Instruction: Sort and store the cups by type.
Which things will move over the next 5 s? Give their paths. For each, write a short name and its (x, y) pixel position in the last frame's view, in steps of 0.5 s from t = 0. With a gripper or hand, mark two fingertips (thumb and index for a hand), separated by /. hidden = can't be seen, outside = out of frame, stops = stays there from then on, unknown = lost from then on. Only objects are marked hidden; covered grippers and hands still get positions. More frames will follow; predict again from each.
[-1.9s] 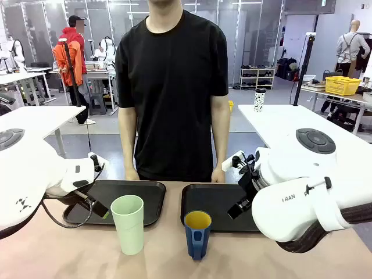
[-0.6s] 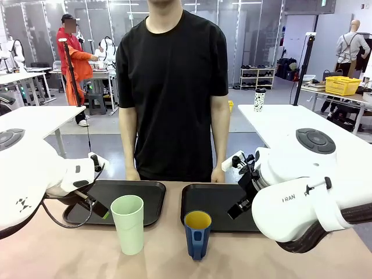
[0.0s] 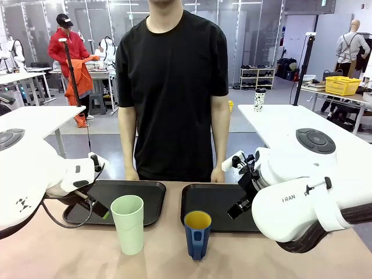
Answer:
hand on the left: (139, 185)/(134, 191) (138, 185)/(134, 191) (138, 185)/(134, 191) (138, 185)/(134, 191) (139, 185)/(134, 191) (140, 184)/(135, 190) (141, 179)/(134, 187) (142, 166)/(131, 179) (144, 154)/(128, 172) (145, 151)/(130, 171) (147, 153)/(133, 173)
hand on the right: (213, 185)/(217, 191) (213, 185)/(217, 191) (212, 185)/(217, 191) (212, 185)/(216, 190) (210, 184)/(215, 190) (209, 183)/(214, 189) (208, 182)/(212, 187) (207, 180)/(210, 185) (205, 178)/(208, 182) (206, 177)/(209, 181) (210, 179)/(213, 183)
robot's left gripper: (105, 215)/(87, 202) (106, 212)/(87, 199) (109, 191)/(90, 177) (111, 184)/(91, 167) (108, 183)/(88, 167) (79, 184)/(58, 171) (69, 195)/(47, 188) (70, 190)/(47, 186) stops
robot's right gripper: (251, 201)/(232, 215) (255, 195)/(235, 209) (258, 175)/(234, 188) (265, 166)/(237, 179) (262, 168)/(235, 181) (273, 178)/(247, 188) (282, 189)/(257, 195) stops

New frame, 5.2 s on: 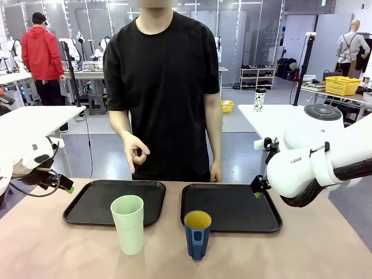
hand on the left: (148, 153)/(133, 173) (152, 154)/(135, 172) (155, 154)/(137, 173) (153, 153)/(135, 172) (154, 153)/(137, 171) (156, 153)/(138, 171) stops
hand on the right: (212, 181)/(216, 185) (216, 183)/(220, 188) stops
robot's left gripper: (71, 191)/(49, 186) (70, 194)/(52, 184) (40, 212)/(39, 190) (35, 224)/(48, 199) (29, 234)/(44, 209) (40, 235)/(55, 211) (63, 236)/(74, 212) (84, 227)/(92, 203) (90, 230)/(99, 208) (92, 227)/(100, 206) (94, 229)/(103, 208)

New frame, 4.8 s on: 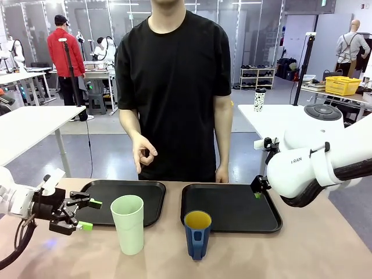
light green cup: (128, 224) (128, 224) (128, 224) (128, 224) (128, 224) (129, 224) (132, 224) (135, 223) (138, 223) (138, 220) (124, 214)
hand on the left: (156, 155)/(139, 173) (158, 155)/(140, 173) (158, 155)/(141, 173) (159, 155)/(142, 174) (159, 155)/(142, 174) (158, 155)/(142, 174) (157, 155)/(141, 174) (157, 154)/(140, 173) (157, 154)/(148, 164) (144, 177)/(140, 184) (141, 184)/(137, 190)
robot's left gripper: (92, 227)/(101, 207) (99, 235)/(109, 214) (106, 234)/(117, 213) (111, 235)/(123, 215) (115, 237)/(127, 217) (121, 236)/(134, 216) (129, 239)/(143, 219) (135, 241)/(150, 221) (144, 238)/(151, 227) (140, 238)/(153, 221) (120, 229)/(134, 211)

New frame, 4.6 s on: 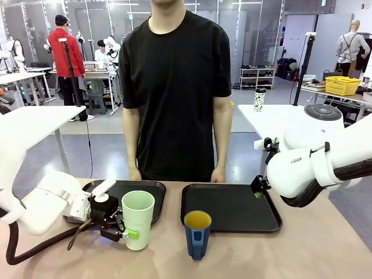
light green cup: (138, 219) (121, 212) (104, 205) (101, 204) (101, 204) (101, 204) (117, 197) (133, 189) (149, 182) (154, 182) (169, 182)
hand on the left: (141, 183)/(137, 189) (141, 184)/(137, 190) (141, 184)/(137, 190) (140, 184)/(136, 190) (136, 184)/(132, 190) (128, 183)/(124, 189) (130, 182)/(126, 189) (133, 182)/(129, 189) (135, 181)/(131, 188) (138, 183)/(134, 189) (139, 184)/(135, 190)
hand on the right: (213, 183)/(217, 189) (213, 183)/(217, 188) (213, 183)/(217, 187) (208, 176)/(211, 182) (200, 166)/(206, 176) (191, 153)/(203, 173) (191, 154)/(202, 175) stops
robot's left gripper: (139, 236)/(152, 219) (114, 227)/(128, 209) (104, 221)/(118, 202) (104, 221)/(118, 203) (104, 221)/(118, 203) (104, 221)/(118, 203) (104, 221)/(118, 203) (117, 212)/(130, 195) (156, 195)/(164, 181) (159, 195)/(168, 181) (174, 196)/(183, 181)

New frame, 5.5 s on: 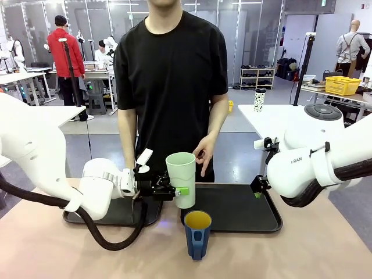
light green cup: (183, 180) (188, 185) (192, 188) (198, 190) (199, 191) stops
hand on the right: (193, 156)/(203, 176) (193, 156)/(202, 176) (192, 156)/(202, 176) (192, 156)/(202, 176) (192, 156)/(202, 176) (192, 156)/(202, 176) (192, 156)/(202, 176) (194, 159)/(203, 177) (202, 167)/(209, 180) (210, 176)/(216, 183) (214, 181)/(219, 184)
robot's left gripper: (190, 191)/(194, 178) (195, 197)/(198, 183) (200, 200)/(202, 186) (206, 201)/(208, 187) (208, 202)/(209, 189) (208, 203)/(209, 191) (206, 204)/(208, 190) (206, 205)/(208, 191) (205, 207)/(207, 192) (200, 206)/(201, 191) (187, 207)/(189, 192)

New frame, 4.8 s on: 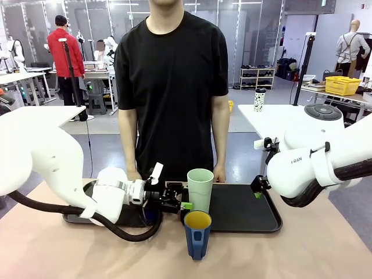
hand on the left: (141, 183)/(137, 190) (141, 183)/(137, 190) (141, 183)/(137, 190) (141, 183)/(137, 190) (142, 183)/(137, 190) (142, 183)/(137, 190) (141, 183)/(137, 189) (140, 183)/(135, 189) (137, 182)/(133, 188) (134, 181)/(130, 187) (128, 183)/(123, 189)
hand on the right: (214, 181)/(219, 184) (214, 181)/(219, 184) (214, 181)/(219, 184) (214, 181)/(219, 184) (214, 180)/(219, 184) (213, 180)/(218, 183) (212, 180)/(217, 183) (198, 151)/(202, 159) (186, 140)/(194, 158) (182, 150)/(196, 177) (178, 150)/(191, 178)
robot's left gripper: (193, 206)/(195, 191) (176, 205)/(178, 188) (170, 204)/(171, 186) (170, 204)/(171, 187) (155, 201)/(156, 181) (99, 214)/(100, 190) (70, 233)/(74, 211) stops

